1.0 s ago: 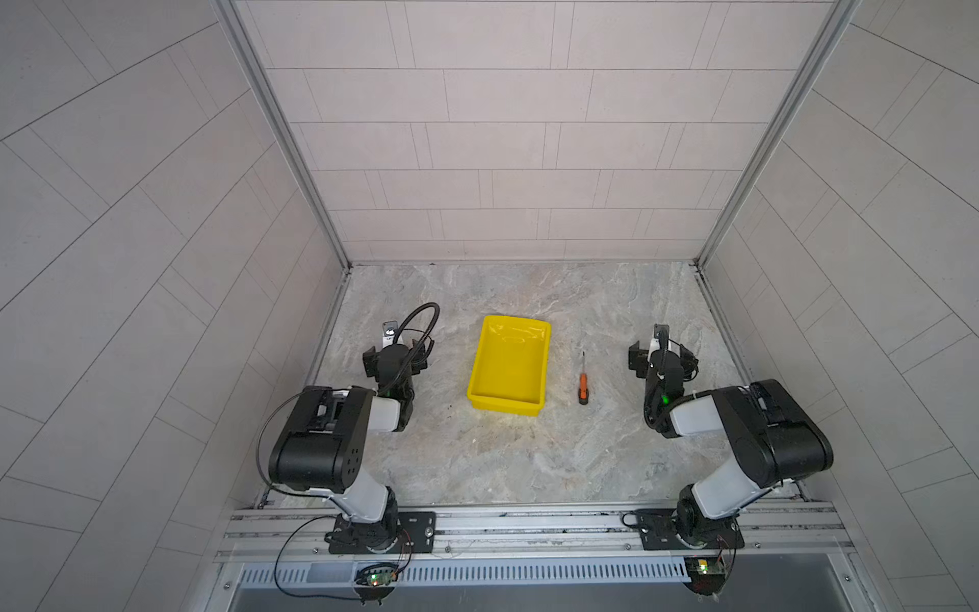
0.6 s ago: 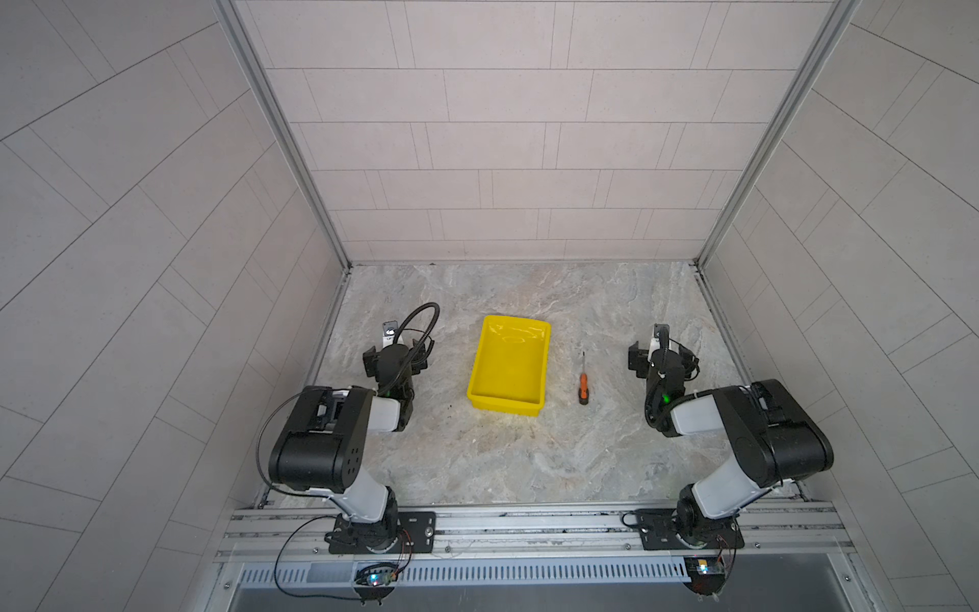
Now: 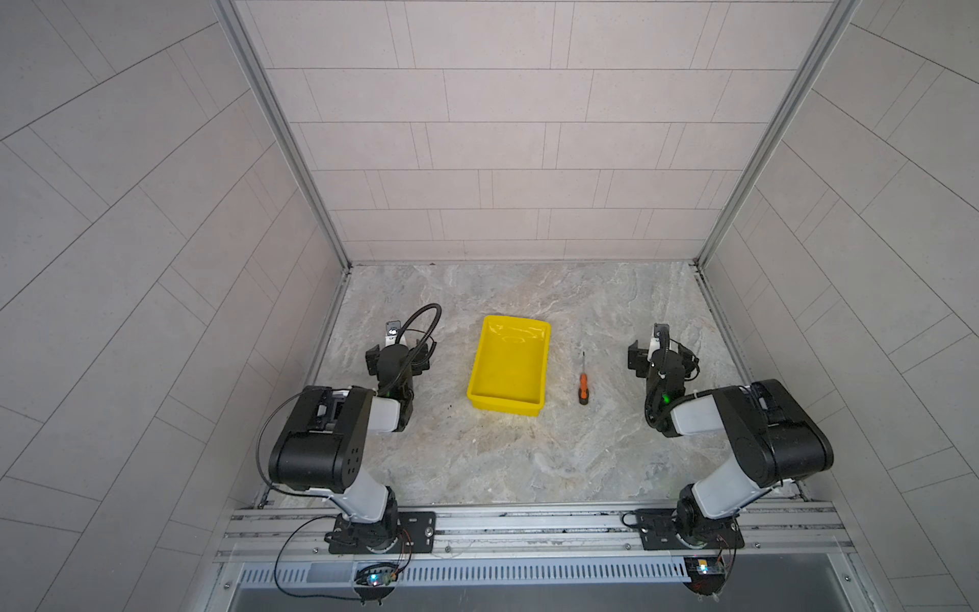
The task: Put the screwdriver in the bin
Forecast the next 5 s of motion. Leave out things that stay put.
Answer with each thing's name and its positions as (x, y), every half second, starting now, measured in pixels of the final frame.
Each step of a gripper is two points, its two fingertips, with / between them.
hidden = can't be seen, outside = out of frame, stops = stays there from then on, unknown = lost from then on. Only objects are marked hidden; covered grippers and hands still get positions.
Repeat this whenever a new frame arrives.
left gripper: (376, 346)/(433, 341) (378, 344)/(436, 343) (376, 344)/(433, 344) (393, 343)/(444, 348) (412, 365)/(444, 368) (412, 372)/(441, 374) (402, 372)/(431, 372) (392, 380)/(423, 379) (389, 384)/(421, 382) stops
right gripper: (636, 341)/(690, 350) (636, 341)/(690, 350) (635, 344)/(684, 347) (616, 358)/(670, 351) (628, 397)/(679, 397) (623, 394)/(672, 399) (621, 392)/(671, 398) (618, 396)/(669, 401) (574, 373)/(603, 377) (577, 381)/(595, 381) (577, 389)/(590, 389)

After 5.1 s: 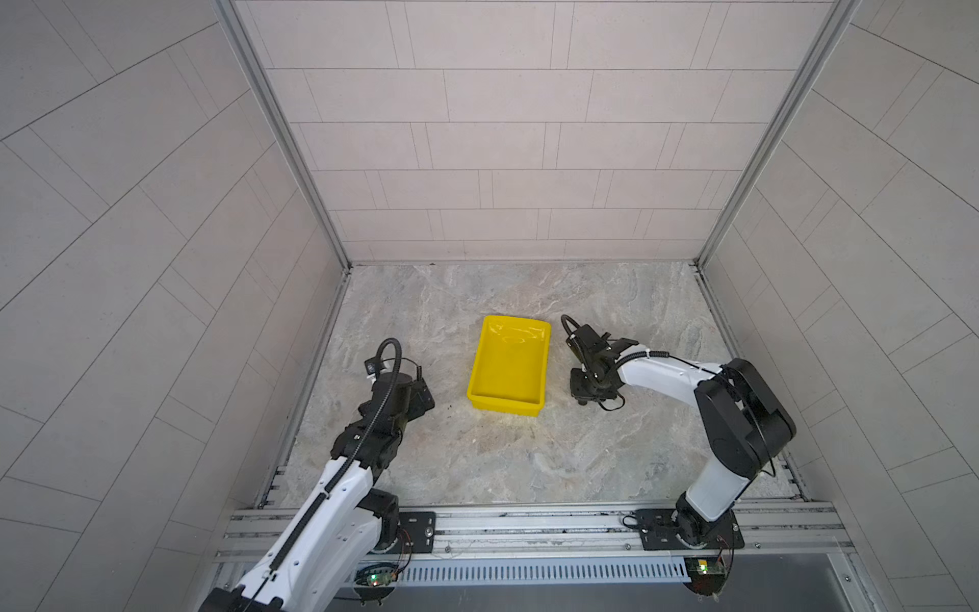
orange-handled screwdriver: (583, 379) hidden hidden (503, 364) stops
left gripper: (395, 387)/(427, 387) (410, 382)/(439, 386) (405, 381)/(436, 382) (405, 381)/(436, 382) (405, 381)/(436, 382) (405, 381)/(436, 382) (410, 385)/(438, 387) (417, 380)/(445, 384) (384, 324)/(441, 316) (370, 329)/(432, 321) (414, 324)/(449, 337)
right gripper: (577, 390)/(589, 390) (548, 379)/(558, 382) (497, 373)/(506, 379) (506, 356)/(526, 367) (618, 334)/(678, 327) (613, 347)/(665, 338) (630, 349)/(685, 354) stops

